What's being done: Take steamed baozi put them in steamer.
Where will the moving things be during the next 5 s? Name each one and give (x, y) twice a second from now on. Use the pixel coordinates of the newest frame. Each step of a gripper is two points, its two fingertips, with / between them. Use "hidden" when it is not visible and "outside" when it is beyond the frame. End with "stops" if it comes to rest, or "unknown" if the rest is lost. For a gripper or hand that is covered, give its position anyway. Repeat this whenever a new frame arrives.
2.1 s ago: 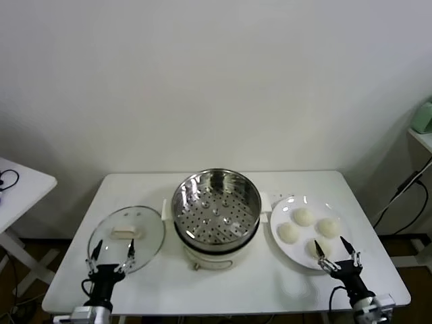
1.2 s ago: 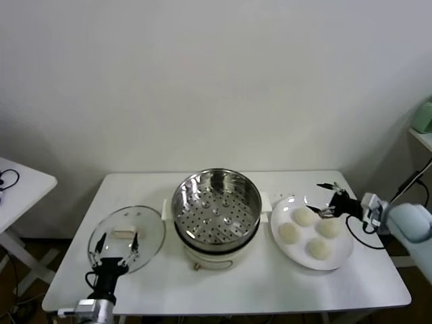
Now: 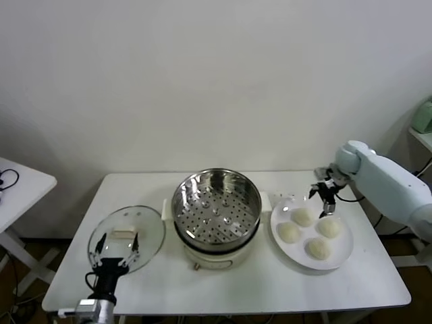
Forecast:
white baozi: (304, 217) (304, 217) (304, 217) (302, 216) (304, 199) (280, 168) (244, 170) (220, 185) (216, 193) stops
robot's left gripper: (105, 235)/(135, 234) (102, 238)/(132, 237) (98, 240)/(129, 239) (96, 242)/(126, 241) (95, 243)/(126, 242) (97, 242)/(128, 242) (98, 243)/(129, 243) (97, 239)/(129, 239) (98, 241)/(129, 241) (98, 241)/(130, 242) (103, 238)/(134, 238)
robot's right gripper: (308, 200)/(317, 220) (302, 205)/(310, 225) (299, 207)/(307, 226) (300, 208)/(307, 224) (298, 189)/(307, 204) (272, 155)/(287, 167) (224, 170)/(243, 177) (208, 187)/(227, 190) (206, 196)/(225, 198) (207, 189)/(232, 191) (250, 169)/(271, 186)

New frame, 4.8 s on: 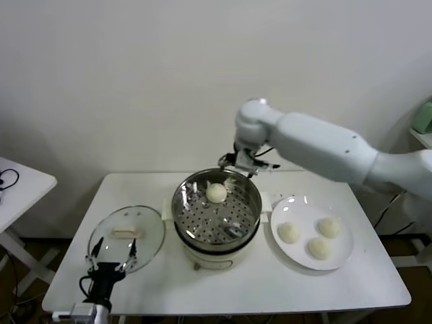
white baozi: (289, 233) (289, 233) (289, 233) (289, 233) (289, 233) (289, 222) (282, 202) (246, 199) (209, 197) (199, 206) (197, 213)
robot's left gripper: (101, 240)/(132, 240) (108, 236)/(139, 237) (107, 235)/(138, 237) (108, 236)/(139, 237) (107, 237)/(138, 238) (108, 238)/(138, 239) (111, 234)/(142, 236) (120, 230)/(150, 232) (118, 231)/(149, 232) (121, 230)/(152, 232) (123, 232)/(154, 234)
robot's right gripper: (226, 172)/(251, 182) (279, 180)/(294, 202) (290, 210)/(299, 233) (286, 222)/(293, 244) (285, 225)/(290, 245) (286, 222)/(290, 240) (284, 182)/(286, 200) (241, 164)/(244, 182) (203, 187)/(207, 206) (195, 203)/(200, 221) (194, 206)/(200, 226)

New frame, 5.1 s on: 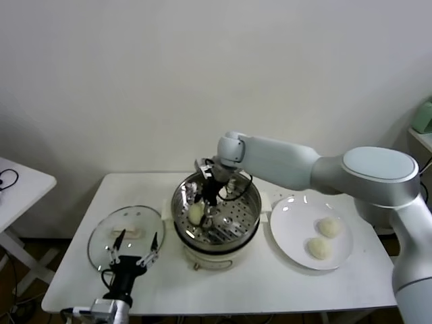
white baozi: (319, 248) (319, 248) (319, 248) (319, 248) (319, 248) (319, 248) (319, 248) (319, 248) (319, 243) (311, 214) (281, 180)
robot's left gripper: (123, 232)/(154, 234) (123, 231)/(153, 233) (122, 227)/(152, 230) (117, 228)/(148, 230) (117, 231)/(147, 232) (115, 232)/(146, 234) (114, 233)/(145, 234) (114, 233)/(145, 234) (115, 233)/(145, 234) (116, 232)/(147, 233) (118, 232)/(149, 234)
robot's right gripper: (194, 205)/(199, 226) (203, 195)/(212, 216) (256, 179)/(271, 201) (301, 204)/(317, 227) (313, 229)/(328, 252) (314, 236)/(328, 259) (312, 238)/(326, 261) (312, 239)/(325, 260) (313, 239)/(323, 257) (306, 213)/(319, 230) (270, 167)/(291, 177)

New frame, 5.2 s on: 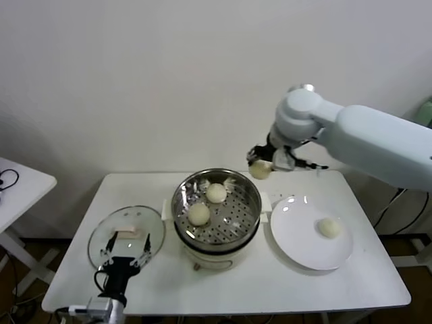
white baozi: (261, 168) (226, 196) (225, 223) (222, 231) stops
robot's left gripper: (116, 233)/(147, 235) (111, 238)/(142, 239) (114, 243)/(145, 244) (116, 242)/(147, 243) (116, 243)/(147, 244) (117, 242)/(147, 243) (118, 239)/(148, 240) (125, 231)/(155, 234) stops
robot's right gripper: (248, 169)/(270, 175) (214, 201)/(236, 201) (213, 225)/(235, 223) (211, 234)/(233, 232) (210, 238)/(235, 235) (206, 228)/(234, 225) (219, 188)/(247, 194) (286, 176)/(303, 198) (324, 196)/(338, 218) (325, 209)/(337, 230) (323, 216)/(336, 237)

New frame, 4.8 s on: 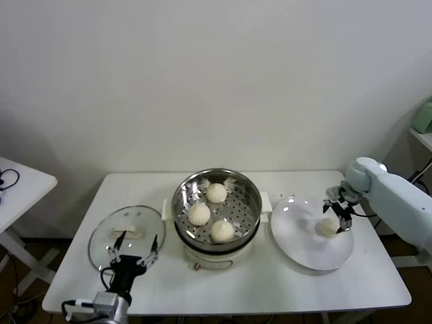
white baozi: (329, 227) (329, 227) (329, 227) (324, 217) (320, 207) (288, 187) (250, 165) (238, 189) (237, 206) (241, 207) (240, 208)
robot's left gripper: (125, 234)/(155, 237) (123, 233)/(153, 236) (122, 234)/(152, 236) (121, 234)/(152, 236) (120, 231)/(150, 234) (127, 220)/(158, 224) (129, 216)/(161, 222) (127, 218)/(158, 224) (125, 220)/(156, 225) stops
robot's right gripper: (323, 213)/(336, 235) (322, 217)/(335, 238) (323, 220)/(335, 238) (323, 220)/(334, 237) (319, 207)/(327, 224) (293, 166)/(300, 183) (248, 159)/(255, 176) (234, 183)/(241, 200) (234, 200)/(241, 216) (238, 202)/(245, 218) (234, 198)/(242, 219)

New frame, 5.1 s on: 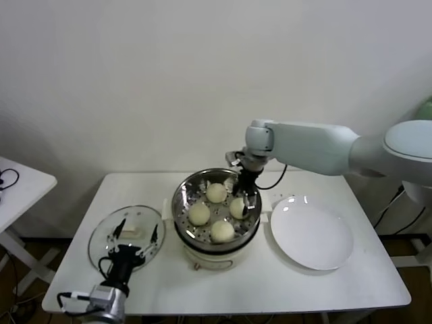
robot's left gripper: (123, 221)/(154, 226) (121, 222)/(151, 228) (105, 217)/(134, 228) (105, 225)/(123, 241) (108, 235)/(120, 252) (107, 226)/(119, 243) (111, 219)/(120, 236) (112, 214)/(121, 232) (112, 211)/(120, 228) (114, 216)/(118, 225) (119, 220)/(120, 222)
robot's right gripper: (234, 197)/(242, 218) (236, 183)/(246, 205) (257, 150)/(257, 176) (295, 129)/(280, 150) (340, 143)/(317, 155) (354, 165)/(329, 174) (357, 173)/(332, 181) (358, 176)/(333, 183) (358, 179)/(333, 187) stops

